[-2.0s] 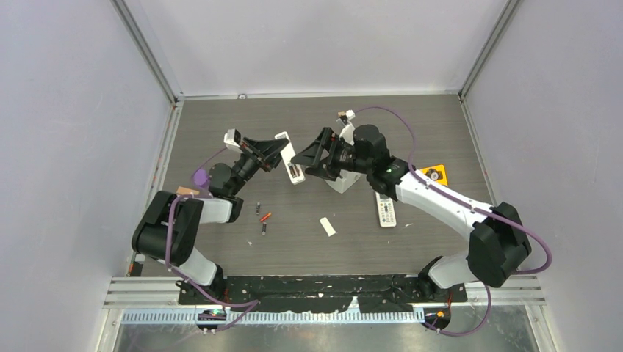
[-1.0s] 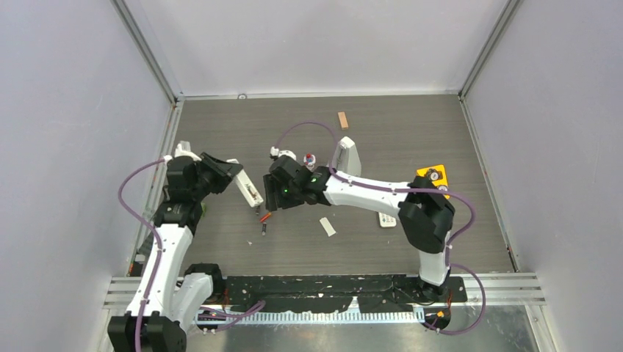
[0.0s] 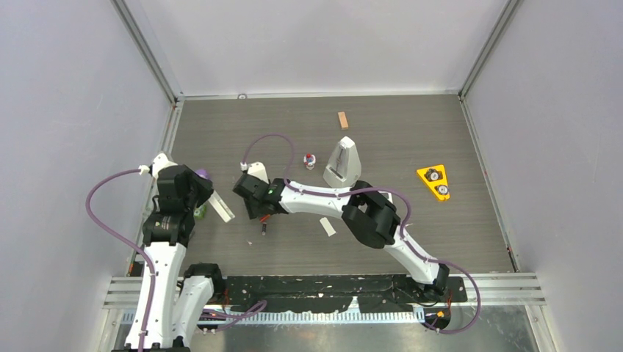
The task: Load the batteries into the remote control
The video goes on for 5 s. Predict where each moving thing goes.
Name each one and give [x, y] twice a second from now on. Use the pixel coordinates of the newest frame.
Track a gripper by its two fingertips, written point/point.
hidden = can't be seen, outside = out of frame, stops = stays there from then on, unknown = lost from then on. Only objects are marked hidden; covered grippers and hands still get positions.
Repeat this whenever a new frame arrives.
white remote with open battery compartment: [217, 201] [220, 199] [238, 188] [250, 182] [261, 176] [255, 184] [246, 190] [238, 195] stops
robot's left gripper: [204, 186]/[208, 182] [209, 184]/[213, 180] [250, 157]/[253, 157] [264, 149]/[267, 150] [260, 158]/[262, 156] [255, 169]/[257, 168] [252, 175]/[255, 174] [231, 181]/[235, 178] [228, 181]/[232, 178] stops
robot's right gripper: [254, 211]/[266, 207] [261, 206]/[262, 205] [304, 174]/[305, 174] [291, 155]/[293, 154] [310, 185]/[312, 185] [316, 214]/[319, 214] [309, 203]/[321, 201] [309, 208]/[311, 194] [311, 214]/[306, 200] [304, 222]/[298, 207] [302, 228]/[295, 213]

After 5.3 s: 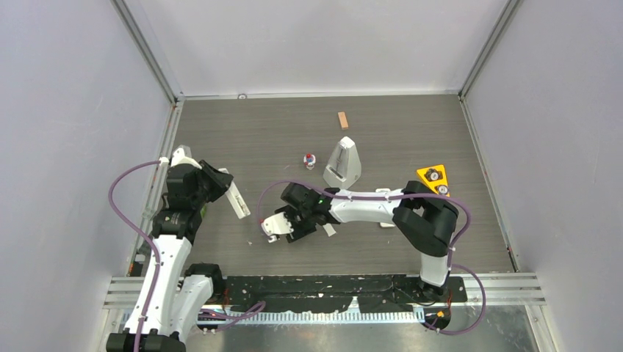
white remote with open battery compartment: [234, 193] [231, 192] [224, 189] [220, 187] [224, 186] [245, 182] [266, 179] [275, 177] [275, 179] stops
small black battery: hidden hidden hidden hidden hidden hidden [297, 190] [289, 191] [282, 192] stops
robot's left gripper: [226, 179]/[230, 176] [225, 179]/[229, 176] [212, 173]/[217, 170] [209, 173]/[214, 169] [212, 172]/[217, 168] [255, 161]/[258, 159] [273, 161]/[274, 159] [273, 162]/[273, 159] [273, 163]/[273, 160] stops
robot's right gripper: [299, 229]/[292, 214] [290, 228]/[284, 214] [290, 229]/[283, 217] [292, 230]/[288, 222] [293, 228]/[292, 226] [302, 205]/[303, 204] [296, 188]/[298, 187] [288, 193]/[290, 193] [283, 192]/[286, 191] [285, 196]/[288, 195] [283, 199]/[288, 197]

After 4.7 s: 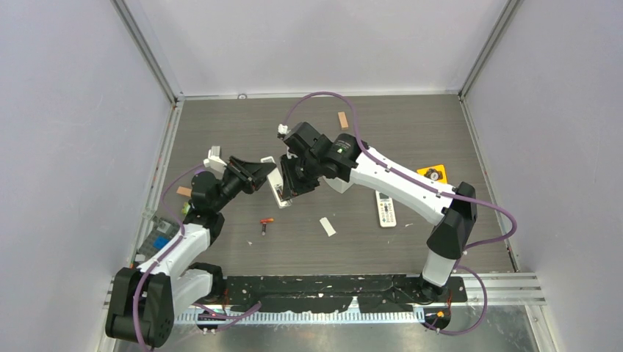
robot's right gripper: [284, 197]/[288, 196] [282, 198]/[290, 195] [287, 196]/[303, 192] [289, 198]/[300, 194] [288, 199]/[298, 196] stops

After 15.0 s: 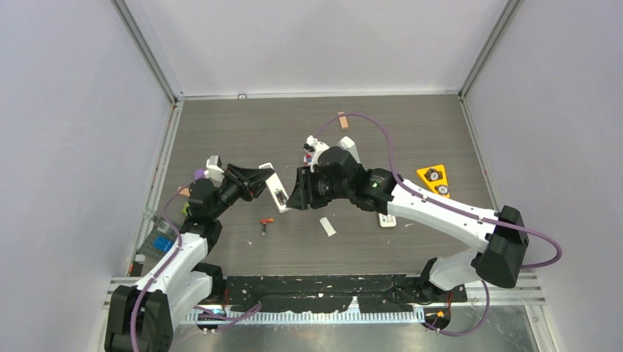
white remote with open battery compartment: [274, 188] [273, 184] [272, 181] [274, 181] [274, 181] [274, 181] [271, 188] [269, 200] [269, 204] [269, 203] [271, 199]
small black battery: [281, 197] [281, 195] [281, 193] [283, 193] [283, 193] [282, 193] [279, 200] [277, 211] stops
white battery cover: [327, 227] [327, 227] [327, 227] [327, 227] [327, 227] [327, 227] [327, 227] hidden hidden hidden [317, 215]
robot's left gripper: [273, 174]/[273, 170] [271, 169]/[271, 166] [269, 165]/[269, 163] [271, 164]/[270, 162] [271, 164]/[270, 162] [271, 165]/[270, 163] [267, 169]/[267, 167] [263, 187]/[264, 184] [263, 189]/[264, 187] [264, 190]/[265, 187] [265, 184]/[267, 182]
robot's right gripper: [289, 203]/[298, 201] [289, 202]/[295, 202] [289, 200]/[305, 200] [296, 202]/[314, 200] [284, 195]/[295, 194] [283, 195]/[290, 194] [297, 198]/[313, 195] [322, 235]/[339, 225] [327, 235]/[338, 228] [329, 235]/[336, 231] [323, 227]/[329, 223]

